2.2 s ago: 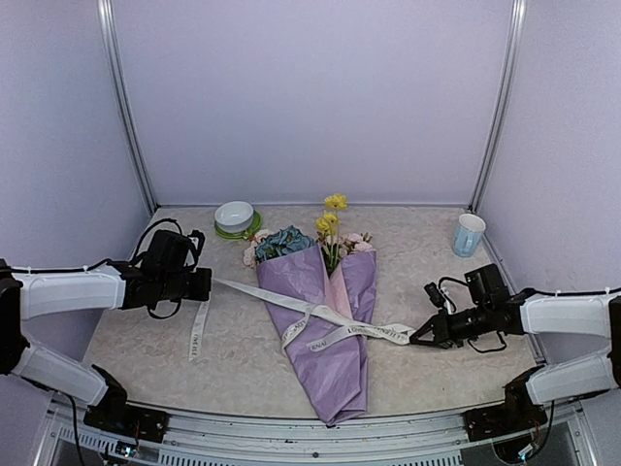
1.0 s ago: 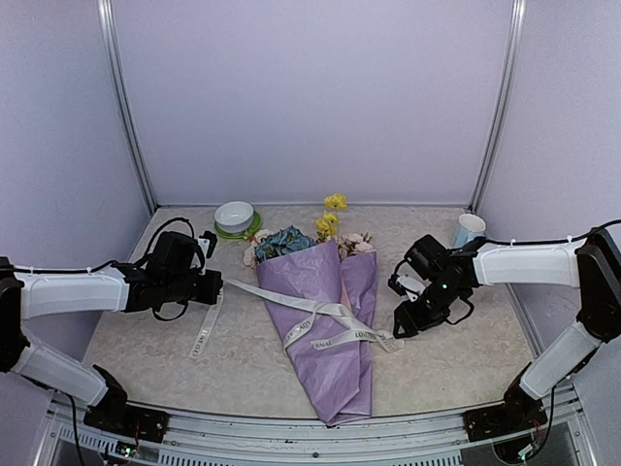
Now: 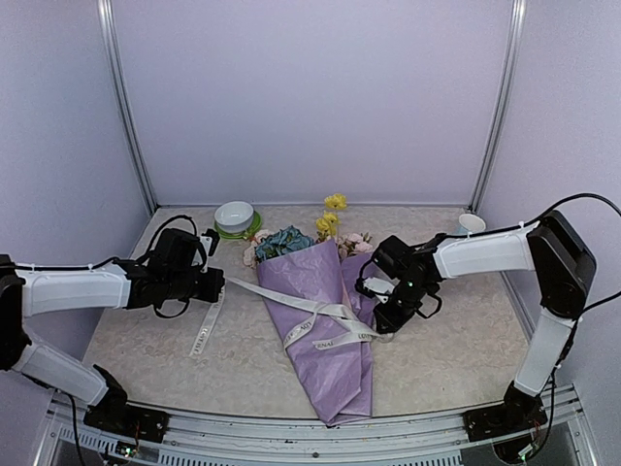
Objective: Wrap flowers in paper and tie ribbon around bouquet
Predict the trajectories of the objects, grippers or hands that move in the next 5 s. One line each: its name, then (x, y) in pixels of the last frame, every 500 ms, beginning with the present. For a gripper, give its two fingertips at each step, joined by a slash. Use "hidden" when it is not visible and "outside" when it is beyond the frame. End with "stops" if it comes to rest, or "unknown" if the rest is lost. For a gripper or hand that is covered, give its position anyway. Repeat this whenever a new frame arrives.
flower bouquet in purple paper: (319, 305) (319, 305) (319, 305) (319, 305) (316, 299) (311, 288) (308, 282) (309, 285) stops
white printed ribbon: (309, 315) (313, 319) (322, 326) (336, 327) (333, 322) (318, 317) (310, 316) (314, 321) (315, 325) (317, 316) (336, 298)
robot's left gripper: (222, 281)/(223, 281) (213, 283)/(213, 283) (212, 279)/(213, 279) (291, 271)/(291, 271) (193, 263)/(194, 263) (145, 276)/(145, 276) (127, 300)/(128, 300) (126, 304)/(127, 304) (125, 305)/(125, 305) (158, 267)/(158, 266) (253, 222)/(253, 223)
robot's right gripper: (379, 331)/(385, 327) (424, 303)/(424, 303) (443, 298)/(443, 298) (427, 300)/(427, 300) (456, 277)/(456, 277) (481, 307)/(481, 307) (493, 315)/(493, 315) (500, 324)/(500, 324) (500, 327)/(500, 327) (488, 263)/(488, 263) (453, 208)/(453, 208)

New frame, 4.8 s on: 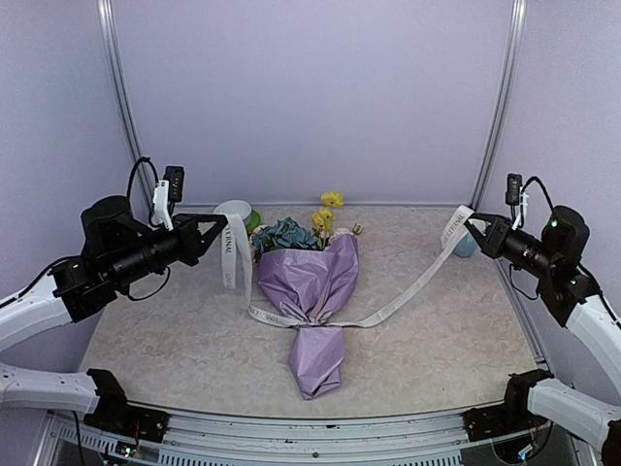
flower bouquet in purple paper: (309, 288) (309, 288) (309, 288) (309, 288) (303, 291) (296, 293) (296, 295) (300, 302) (306, 313) (311, 325) (311, 325)
white printed ribbon: (335, 299) (339, 294) (313, 301) (309, 301) (301, 299) (294, 297) (291, 303) (299, 317) (316, 336) (333, 355) (335, 356)
robot's left gripper: (224, 219)/(224, 219) (253, 218)/(254, 218) (242, 203)/(242, 204) (254, 200)/(254, 201) (224, 181)/(224, 181) (223, 180)/(224, 180) (220, 175)/(220, 175) (186, 284)/(211, 287) (254, 309)/(278, 345) (299, 314)/(315, 354) (316, 338)/(316, 339)
robot's right gripper: (463, 216)/(463, 216) (446, 200)/(446, 200) (427, 249)/(442, 250) (373, 287)/(390, 274) (284, 300)/(288, 272) (273, 312)/(271, 292) (267, 307)/(267, 307) (291, 325)/(291, 325) (304, 330)/(304, 330) (303, 328)/(303, 328) (308, 332)/(306, 328)

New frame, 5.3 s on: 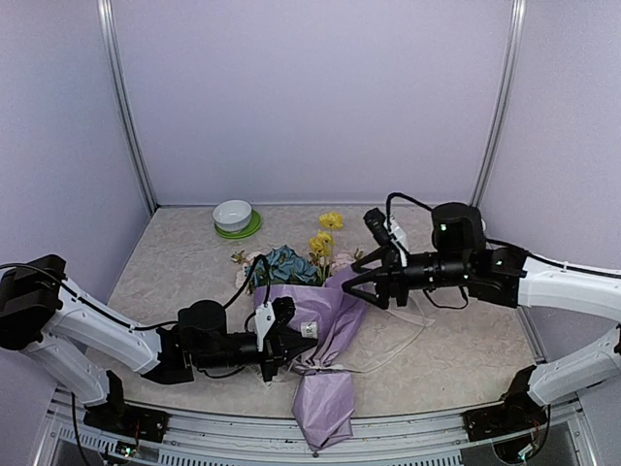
white printed ribbon: (337, 356) (337, 356) (337, 356) (314, 318) (308, 328) (302, 339) stops
robot's left gripper: (316, 341)/(316, 341) (316, 341)/(316, 341) (316, 343)/(316, 344) (321, 361)/(321, 361) (316, 369)/(316, 370) (310, 354)/(310, 355) (310, 354)/(311, 355) (317, 352)/(317, 353) (314, 351)/(314, 352) stops
robot's right gripper: (344, 287)/(353, 269) (404, 308)/(424, 301) (414, 304)/(414, 304) (298, 254)/(298, 254) (228, 278)/(228, 278) (247, 291)/(259, 274) (296, 313)/(301, 290) (299, 285)/(309, 263) (256, 281)/(264, 253) (257, 262)/(282, 240) (257, 235)/(280, 212)

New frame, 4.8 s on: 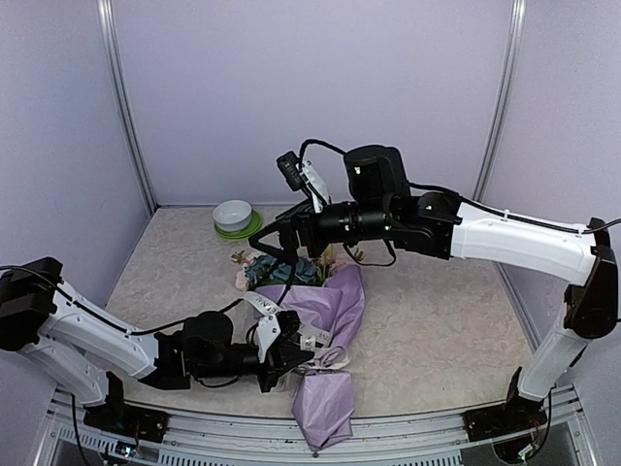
white printed ribbon: (302, 343) (302, 343) (301, 343) (300, 342) (299, 340) (299, 340) (299, 340) (296, 339) (262, 325) (249, 342) (249, 348)
robot's left gripper: (312, 353)/(312, 353) (311, 352)/(311, 352) (311, 351)/(311, 352) (309, 349)/(310, 350) (309, 350)/(310, 350) (310, 348)/(310, 348) (310, 348)/(310, 349) (304, 341)/(311, 357) (248, 218)/(267, 243) (173, 214)/(192, 206) (199, 306)/(223, 302)
robot's right gripper: (252, 240)/(278, 221) (319, 278)/(323, 245) (297, 334)/(296, 313) (294, 324)/(294, 324) (302, 293)/(305, 286) (314, 339)/(311, 321) (303, 345)/(300, 324) (300, 338)/(300, 338) (306, 333)/(306, 333) stops

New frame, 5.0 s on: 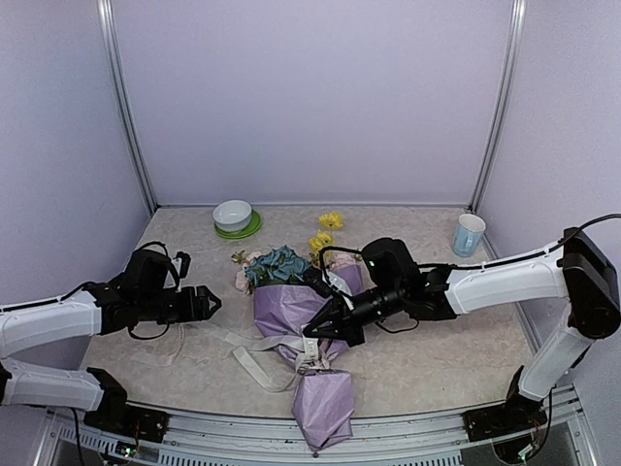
white printed ribbon: (249, 348) (249, 348) (269, 348) (301, 363) (323, 366) (324, 369) (322, 375) (320, 379) stops
robot's left gripper: (195, 307)/(220, 302) (176, 331)/(195, 326) (226, 313)/(226, 314) (339, 364)/(339, 365) (430, 369)/(430, 370) (416, 332)/(422, 388) (404, 343)/(404, 398) (376, 369)/(369, 423) (271, 295)/(288, 326) (290, 310)/(304, 333) (314, 329)/(316, 331)
robot's right gripper: (305, 333)/(305, 333) (304, 334)/(304, 334) (302, 325)/(303, 325) (306, 302)/(306, 302) (308, 302)/(308, 302) (309, 306)/(309, 306) (312, 307)/(312, 307) (313, 305)/(313, 305) (304, 305)/(304, 305) (295, 313)/(295, 313) (295, 316)/(295, 316)

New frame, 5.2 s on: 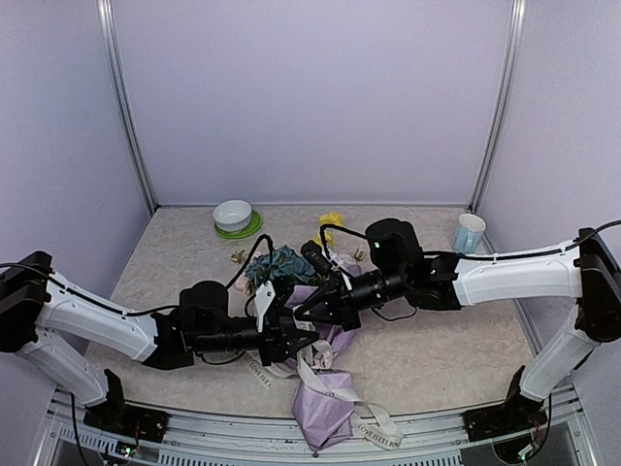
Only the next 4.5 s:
flower bouquet in purple paper: (311, 325) (311, 325) (311, 325) (315, 332) (319, 338) stops
robot's left gripper: (310, 320)/(318, 335) (308, 328)/(309, 328) (306, 328)/(307, 329) (306, 328)/(306, 329) (307, 336)/(307, 336) (310, 340)/(311, 340) stops
robot's right gripper: (295, 316)/(295, 316) (309, 315)/(311, 308) (320, 353)/(327, 343) (322, 353)/(322, 353) (338, 372)/(338, 372) (338, 355)/(339, 346) (313, 396)/(318, 375) (319, 391)/(322, 377) (325, 385)/(325, 385) (326, 362)/(326, 362)

